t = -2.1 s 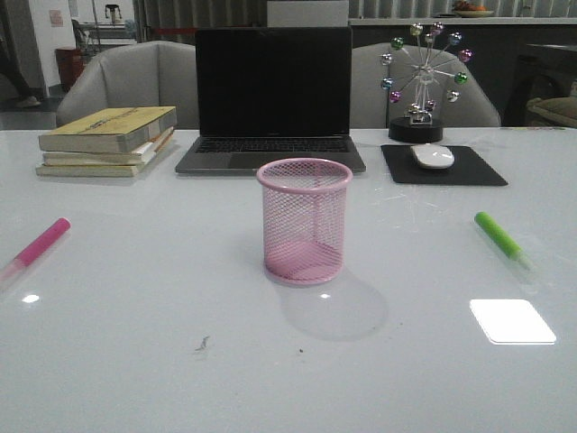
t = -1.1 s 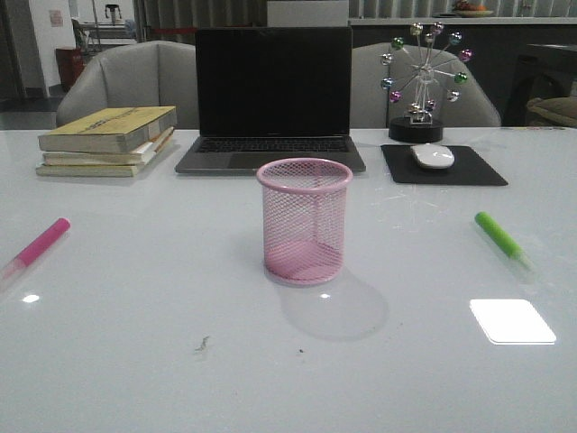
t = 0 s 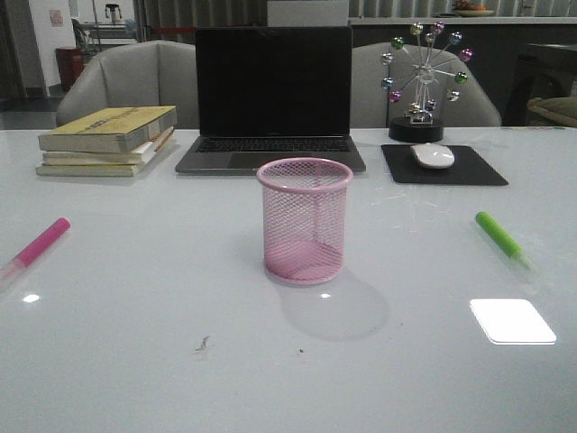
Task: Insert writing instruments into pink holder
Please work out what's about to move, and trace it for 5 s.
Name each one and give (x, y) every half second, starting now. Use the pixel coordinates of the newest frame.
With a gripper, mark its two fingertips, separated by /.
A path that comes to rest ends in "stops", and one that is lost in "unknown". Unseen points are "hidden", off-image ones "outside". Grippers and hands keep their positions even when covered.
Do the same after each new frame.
green highlighter pen: (506, 241) (506, 241) (506, 241) (506, 241) (506, 241) (506, 241) (506, 241) (506, 241) (507, 241) (501, 212) (453, 94)
robot's right gripper: outside outside outside outside (569, 53)/outside (483, 152)/(534, 149) (472, 225)/(520, 223) (471, 242)/(518, 240) (472, 246)/(517, 245) (474, 234)/(498, 234) (423, 73)/(447, 73)

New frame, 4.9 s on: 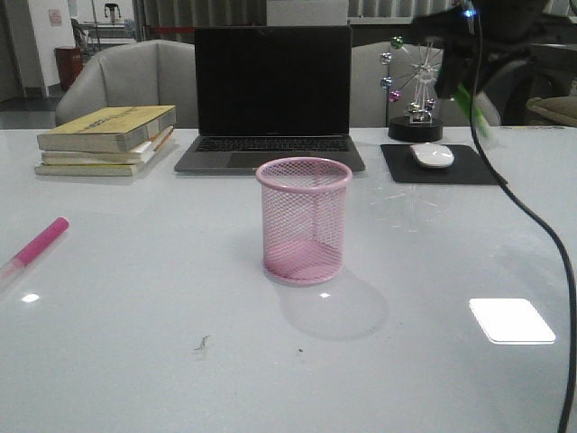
green highlighter pen: (468, 104) (401, 61) (306, 80) (301, 163) (300, 198) stops
robot's left gripper: outside outside outside outside outside outside outside outside outside (5, 116)/(46, 109) (17, 199)/(57, 192)
robot's right gripper: (439, 100)/(462, 100) (373, 33)/(397, 33) (286, 63)/(310, 60) (281, 138)/(304, 133) (313, 73)/(349, 75) outside outside outside outside outside outside

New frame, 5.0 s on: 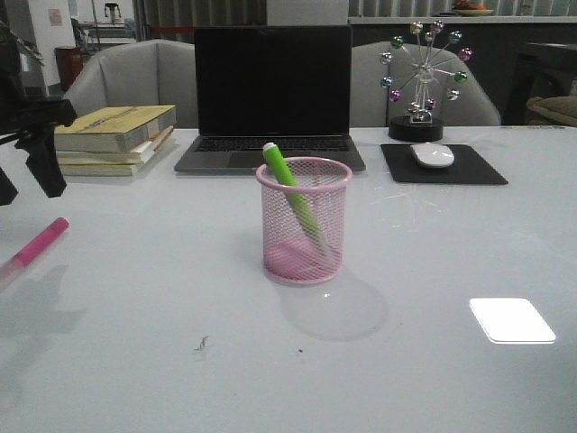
pink highlighter pen: (32, 251) (32, 251) (33, 250) (42, 219) (50, 188) (79, 144) (194, 39) (282, 45) (311, 121) (314, 184) (316, 211)
robot's left gripper: (17, 201)/(57, 194) (23, 240)/(62, 234) (25, 248)/(63, 242) (26, 256)/(46, 254) (26, 252)/(44, 251) (86, 122)/(101, 123) outside (295, 4)/outside (318, 96)/(337, 93) (307, 133)/(340, 130) outside

